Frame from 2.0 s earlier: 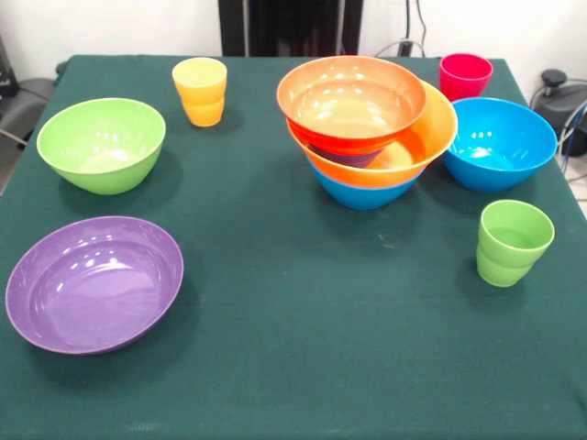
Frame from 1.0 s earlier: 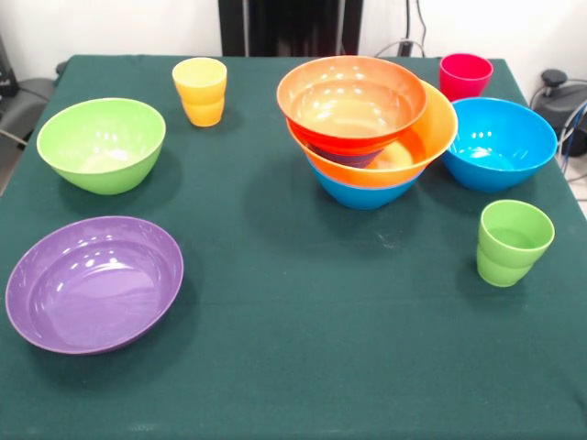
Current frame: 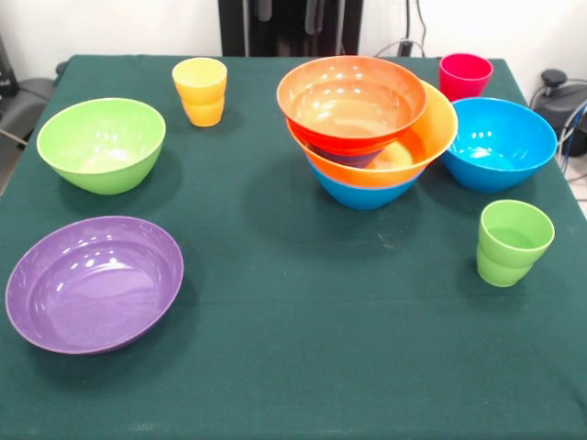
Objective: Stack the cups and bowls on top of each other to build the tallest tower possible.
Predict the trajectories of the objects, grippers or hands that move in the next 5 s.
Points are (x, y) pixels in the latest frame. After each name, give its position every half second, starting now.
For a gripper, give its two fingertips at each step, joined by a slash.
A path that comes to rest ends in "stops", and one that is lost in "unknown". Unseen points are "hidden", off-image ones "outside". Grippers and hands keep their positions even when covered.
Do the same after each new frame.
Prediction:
red robot gripper: (264, 19)/(312, 33) (244, 49)/(290, 60) (238, 85)/(287, 97) (238, 116)/(286, 128) (239, 135)/(289, 145) (226, 148)/(277, 157) (194, 130)/(249, 138) (159, 121)/(214, 129) (150, 138)/(204, 147) (154, 153)/(206, 162) (137, 150)/(188, 158)

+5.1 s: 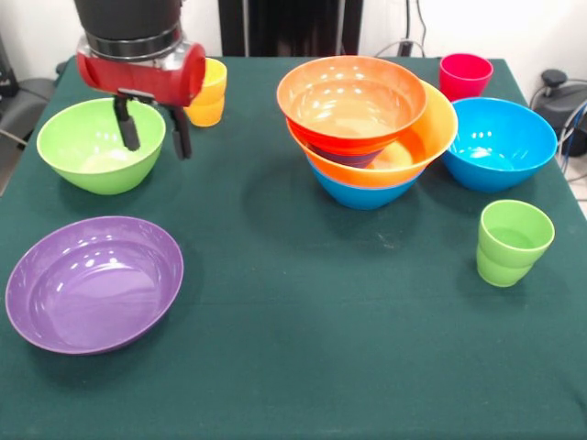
red robot gripper: (133, 149)/(184, 158) (95, 133)/(147, 144) (86, 127)/(138, 138) (101, 131)/(151, 141) (114, 129)/(162, 137) (122, 133)/(169, 140) (129, 134)/(176, 139) (128, 134)/(174, 140) (124, 138)/(170, 144) (125, 146)/(171, 152) (140, 162)/(185, 166)

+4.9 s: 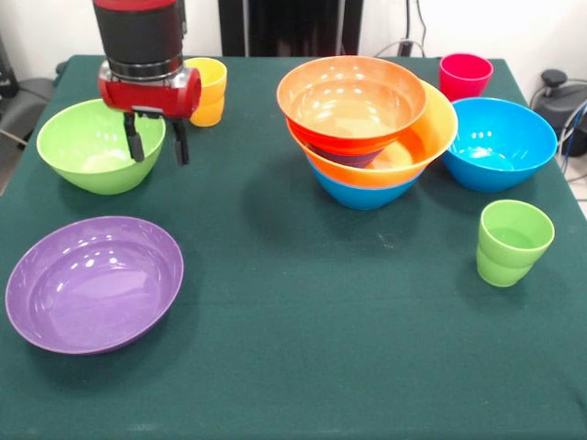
green bowl: (101, 146) (102, 141) (101, 143) (100, 144) (100, 144) (99, 144) (95, 142) (95, 142) (95, 142) (100, 137) (92, 134)
red robot gripper: (138, 160)/(183, 164) (149, 169)/(193, 172) (141, 163)/(185, 167) (131, 155)/(177, 160) (125, 152)/(171, 157) (121, 148)/(165, 153) (119, 140)/(161, 147) (120, 137)/(162, 145) (128, 143)/(169, 150) (141, 146)/(171, 152) (137, 145)/(158, 150)

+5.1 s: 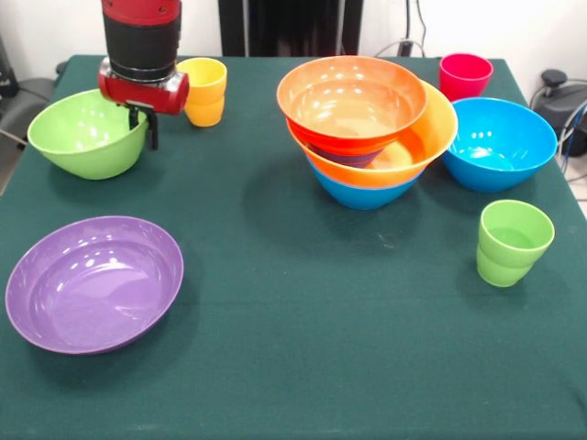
green bowl: (89, 134) (86, 134) (85, 116) (104, 98) (135, 84) (176, 67) (205, 52) (223, 42) (249, 33) (266, 27) (279, 23)
red robot gripper: (134, 144)/(154, 149) (131, 139)/(150, 145) (130, 118)/(148, 124) (149, 100)/(166, 106) (185, 86)/(202, 91) (231, 69)/(248, 75) (260, 54)/(278, 60) (279, 44)/(296, 50) (305, 34)/(321, 40) (322, 28)/(338, 33) (333, 25)/(350, 31)

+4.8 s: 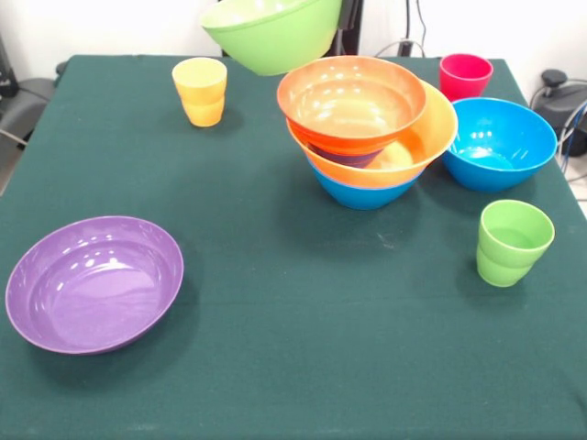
green bowl: (272, 23) (289, 23) (296, 26) (289, 36) (283, 47) (291, 46) (300, 45) (307, 47) (314, 51) (329, 53) (339, 51)
shallow orange bowl: (351, 105) (351, 105) (351, 105) (351, 105) (351, 106) (351, 106) (353, 107) (355, 107) (357, 107) (359, 109) (365, 112)
red robot gripper: (328, 24)/(345, 29) (341, 27)/(357, 33) (345, 31)/(361, 37) (335, 42)/(351, 48) (328, 55)/(343, 61) (335, 56)/(350, 61) (344, 55)/(360, 60) (351, 57)/(366, 62) (357, 61)/(373, 66) (374, 62)/(389, 68) (386, 61)/(401, 66)

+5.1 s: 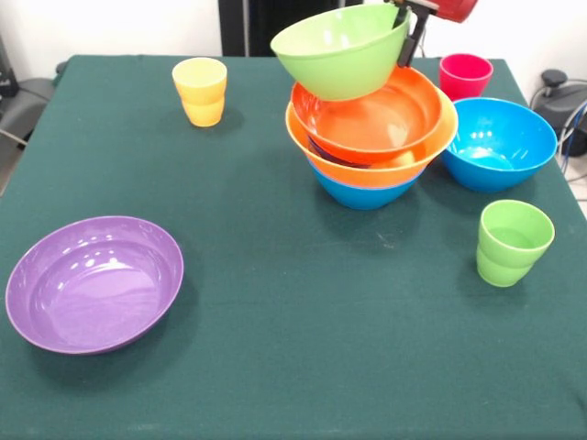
green bowl: (340, 51) (341, 59) (350, 64) (354, 64) (351, 63) (354, 62) (355, 67) (354, 72) (354, 73) (354, 73) (352, 81)
red robot gripper: (387, 60)/(403, 66) (388, 68)/(403, 75) (395, 73)/(411, 79) (397, 75)/(413, 81) (392, 75)/(407, 82) (395, 75)/(410, 81) (394, 80)/(410, 87) (394, 85)/(410, 91) (394, 85)/(410, 92) (394, 85)/(410, 92) (391, 82)/(416, 94)

